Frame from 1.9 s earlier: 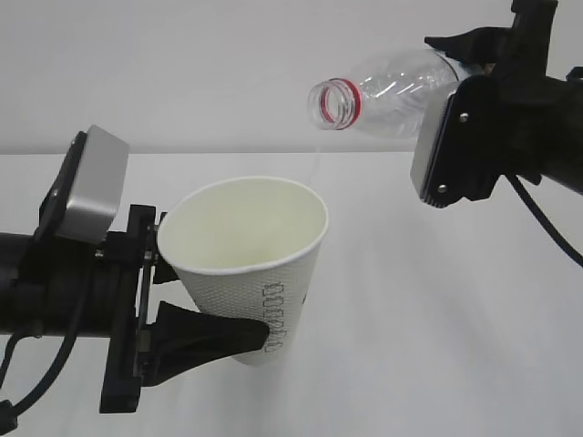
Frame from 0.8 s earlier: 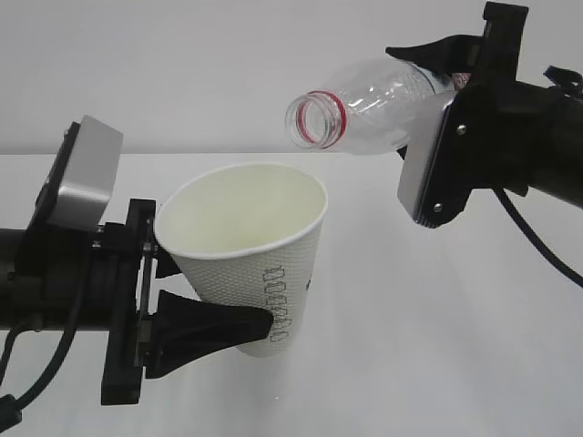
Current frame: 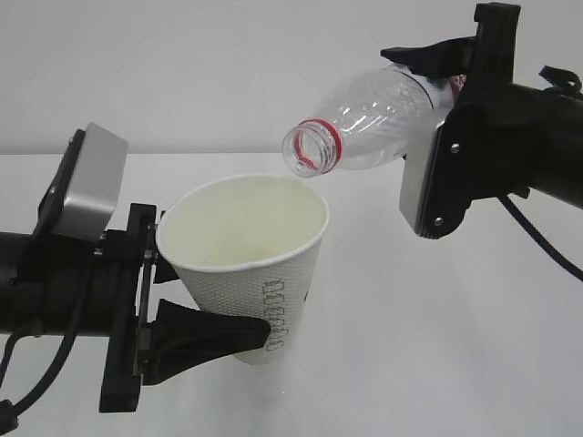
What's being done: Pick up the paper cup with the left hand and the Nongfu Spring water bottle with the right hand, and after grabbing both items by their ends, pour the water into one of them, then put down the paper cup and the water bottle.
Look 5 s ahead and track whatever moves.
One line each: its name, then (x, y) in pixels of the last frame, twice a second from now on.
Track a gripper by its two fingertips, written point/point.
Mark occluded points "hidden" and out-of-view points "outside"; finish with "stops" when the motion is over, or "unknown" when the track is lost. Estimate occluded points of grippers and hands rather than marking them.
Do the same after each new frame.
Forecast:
white paper cup: (247, 261) (246, 262) (246, 264) (246, 266) (246, 268) (247, 271) (249, 277) (253, 282) (260, 285) stops
robot's left gripper: (250, 267)/(259, 323) (250, 268)/(259, 323) (249, 268)/(258, 323) (249, 270)/(257, 326) (247, 272)/(256, 329) (248, 281)/(257, 336) (251, 285)/(259, 340) (251, 285)/(259, 340) (259, 294)/(267, 351) (259, 283)/(270, 337) (259, 282)/(270, 336)

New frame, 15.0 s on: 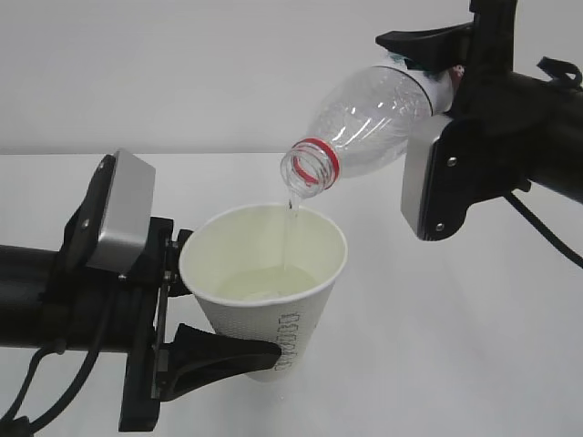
white paper cup: (263, 285) (263, 285) (263, 282) (263, 278) (263, 275) (263, 275) (276, 288) (280, 281) stops
robot's left gripper: (261, 284)/(269, 343) (261, 284)/(269, 343) (261, 281)/(270, 339) (261, 277)/(271, 333) (261, 277)/(271, 333) (261, 277)/(271, 333) (270, 294)/(280, 353) (270, 281)/(284, 336) stops
robot's right gripper: (386, 107)/(389, 48) (386, 106)/(389, 47) (385, 102)/(390, 42) stops

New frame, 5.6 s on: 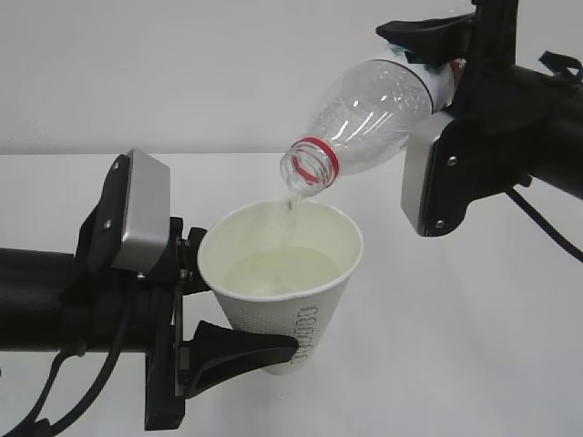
clear plastic water bottle: (379, 114) (379, 114) (379, 114) (379, 107) (381, 98) (387, 86) (402, 63) (411, 50) (422, 42) (464, 79) (507, 116)
robot's right gripper: (386, 99)/(389, 40) (386, 99)/(389, 40) (386, 99)/(389, 40) (385, 101)/(392, 40) (384, 107)/(394, 45) (382, 115)/(400, 53) (377, 115)/(405, 58) (373, 112)/(409, 62) (377, 105)/(417, 61) (401, 127)/(445, 93) (453, 166)/(503, 145)

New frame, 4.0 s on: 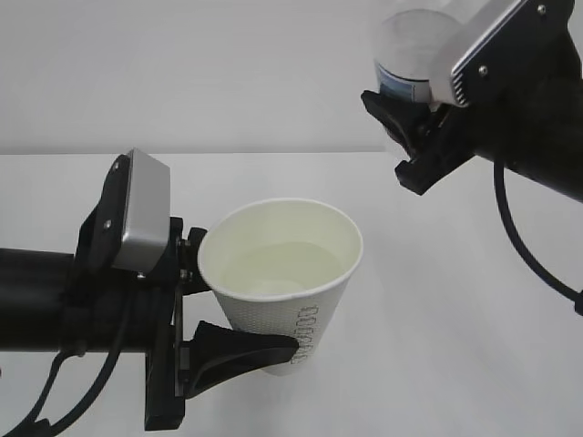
white paper cup: (281, 280) (281, 280) (281, 280) (281, 280) (281, 280) (281, 280) (281, 280) (281, 280) (281, 280) (279, 277) (277, 261)
clear plastic water bottle: (422, 42) (464, 79) (507, 116) (544, 148) (556, 162) (569, 175) (581, 179) (581, 166) (581, 164) (579, 168) (577, 169)
robot's left gripper: (274, 279)/(286, 337) (274, 279)/(286, 337) (274, 279)/(286, 337) (274, 279)/(286, 337) (274, 279)/(286, 337) (274, 279)/(286, 337) (274, 279)/(286, 337) (274, 279)/(286, 337) (273, 279)/(286, 337) (272, 279)/(285, 336) (273, 268)/(288, 321)
robot's right gripper: (377, 105)/(417, 61) (401, 127)/(445, 93) (453, 166)/(503, 145) (489, 195)/(542, 177) (505, 226)/(557, 209) (517, 220)/(570, 205) (556, 208)/outside outside (550, 181)/outside (537, 189)/(577, 180) (536, 182)/(577, 173)

